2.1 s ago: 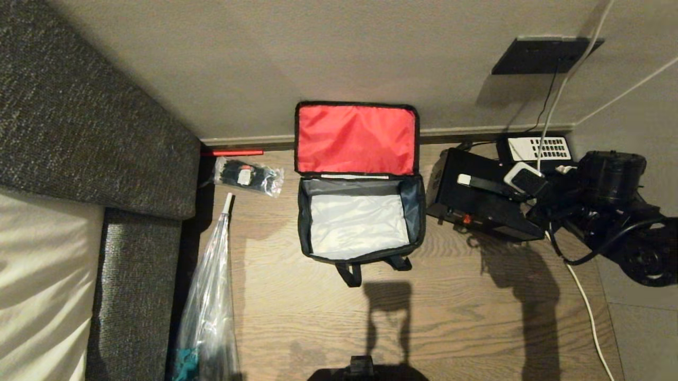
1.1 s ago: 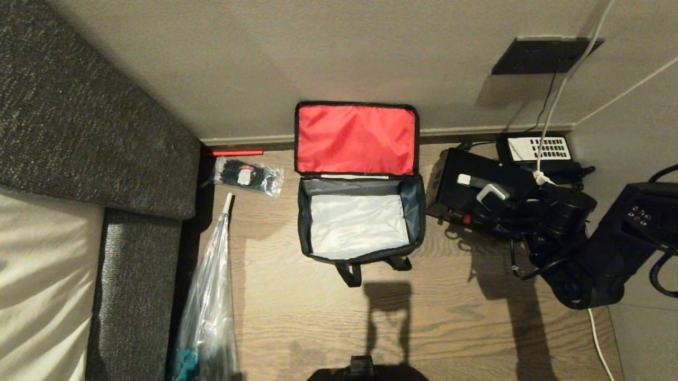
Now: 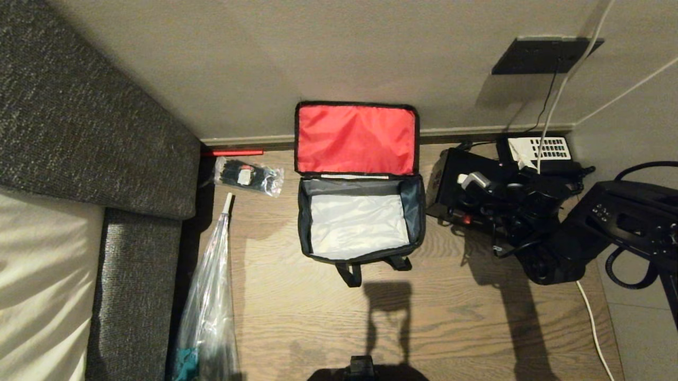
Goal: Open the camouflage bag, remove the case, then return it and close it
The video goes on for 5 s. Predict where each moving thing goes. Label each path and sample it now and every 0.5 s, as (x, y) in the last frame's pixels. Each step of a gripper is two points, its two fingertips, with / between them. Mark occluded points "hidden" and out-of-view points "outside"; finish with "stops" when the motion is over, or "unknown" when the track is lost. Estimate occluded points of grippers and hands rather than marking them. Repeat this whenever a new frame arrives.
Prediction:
black case with handle: (488, 196) (488, 196) (488, 196) (488, 196) (488, 195) (488, 194) (487, 184) (494, 172) (508, 157) (512, 145) (496, 140)
robot's right gripper: (495, 180)/(524, 149) (493, 181)/(522, 151) (496, 175)/(522, 145) (499, 180)/(518, 155) (505, 177)/(507, 175) (501, 172)/(503, 170) (512, 149)/(514, 147) (531, 131)/(534, 128) (557, 103)/(561, 100) (566, 86)/(570, 82) (544, 83)/(549, 79)

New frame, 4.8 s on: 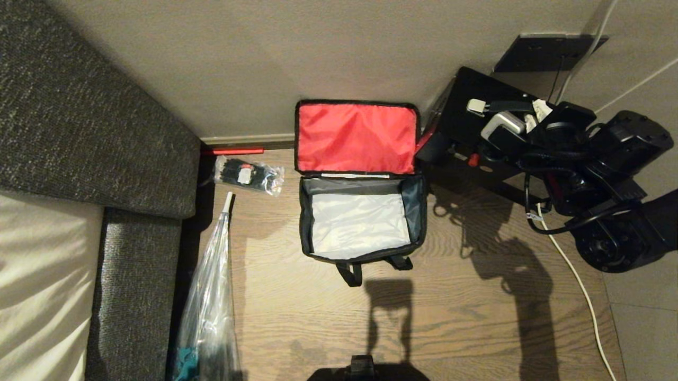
black case with handle: (498, 142) (492, 138) (488, 137) (477, 138) (457, 143) (435, 152) (414, 161) (394, 169) (374, 178) (363, 190) (359, 199)
robot's right gripper: (551, 84)/(556, 81) (536, 80)/(540, 76) (527, 77)/(532, 73) (516, 79)/(520, 74) (494, 81)/(498, 76) (462, 92)/(466, 87) (436, 98)/(439, 93) (411, 113)/(414, 107) (384, 125)/(387, 120) (362, 140)/(365, 136) (359, 155)/(361, 151)

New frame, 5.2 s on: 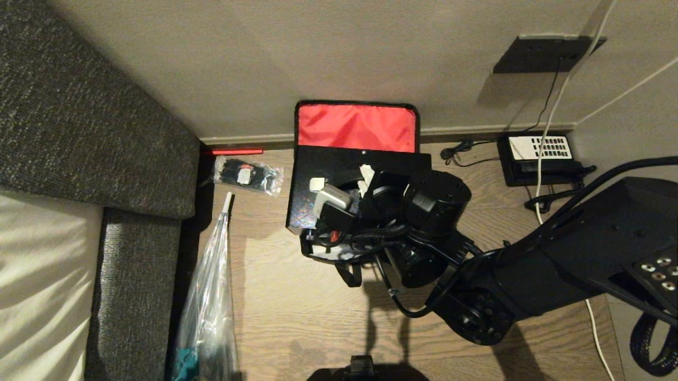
black case with handle: (359, 200) (365, 199) (368, 200) (365, 207) (362, 215) (356, 219) (353, 223) (349, 227) (347, 230) stops
camouflage bag with red-lined lid: (360, 192) (361, 192) (361, 193) (359, 194) (358, 195) (354, 198) (351, 202) (348, 207) stops
robot's right gripper: (359, 157)/(361, 153) (369, 156)/(371, 152) (370, 159)/(372, 156) (367, 171)/(369, 167) (360, 181)/(362, 177) (351, 186)/(352, 182) (346, 190)/(348, 186) (343, 200)/(345, 196) (344, 203)/(345, 200) stops

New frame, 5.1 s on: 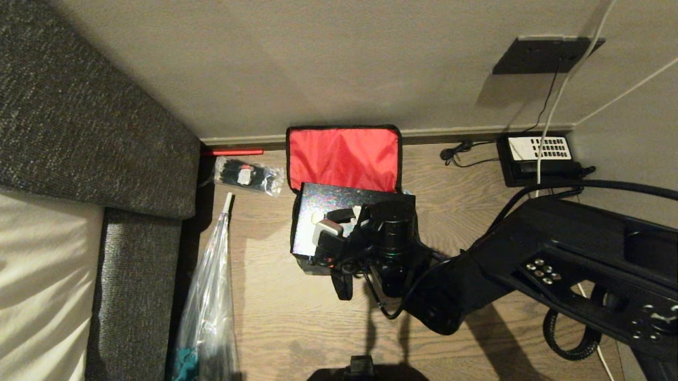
robot's right gripper: (348, 202)/(349, 199) (338, 192)/(339, 191) (345, 187)/(346, 186) (391, 189)/(392, 188) (507, 237)/(508, 236) (588, 317)/(589, 316) (622, 327)/(623, 327) outside outside outside outside

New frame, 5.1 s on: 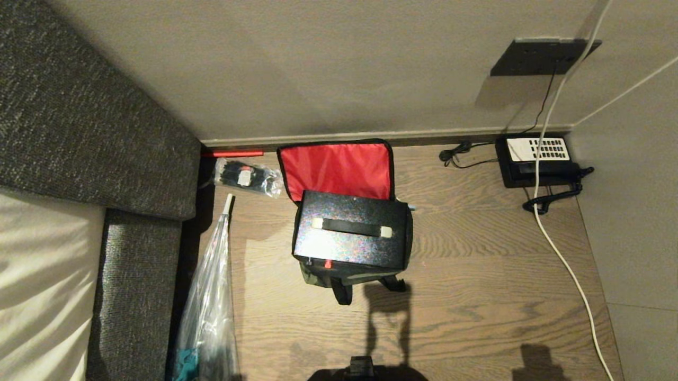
black case with handle: (352, 234) (352, 234) (352, 234) (352, 241) (352, 255) (352, 257) (352, 254) (353, 246) (353, 240) stops
camouflage bag with red-lined lid: (346, 216) (346, 216) (346, 216) (347, 223) (347, 237) (347, 238) (347, 233) (347, 221) (349, 211) stops

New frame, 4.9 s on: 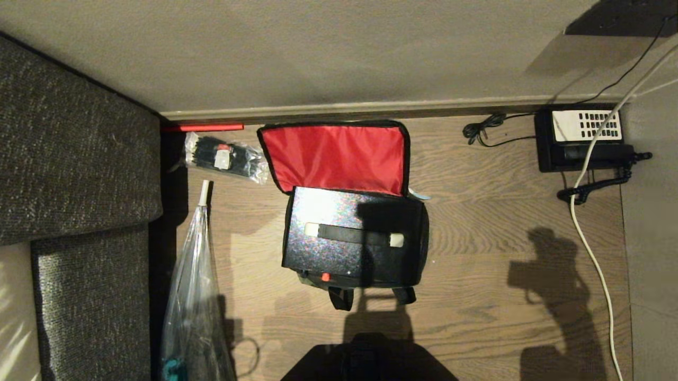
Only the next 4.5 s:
black case with handle: (353, 239) (353, 239) (353, 239) (353, 239) (353, 239) (355, 238) (357, 236) (360, 234) (368, 228) (371, 226)
camouflage bag with red-lined lid: (349, 210) (349, 210) (349, 210) (349, 210) (349, 210) (350, 208) (352, 206) (354, 204) (364, 198) (368, 199)
robot's right gripper: outside (493, 189)/(501, 193) (409, 140)/(423, 144) (389, 152)/(410, 140) (400, 143)/(422, 128) (394, 143)/(410, 133) (397, 140)/(397, 139) (403, 136)/(404, 135) (418, 137)/(419, 136) (428, 173)/(429, 172)

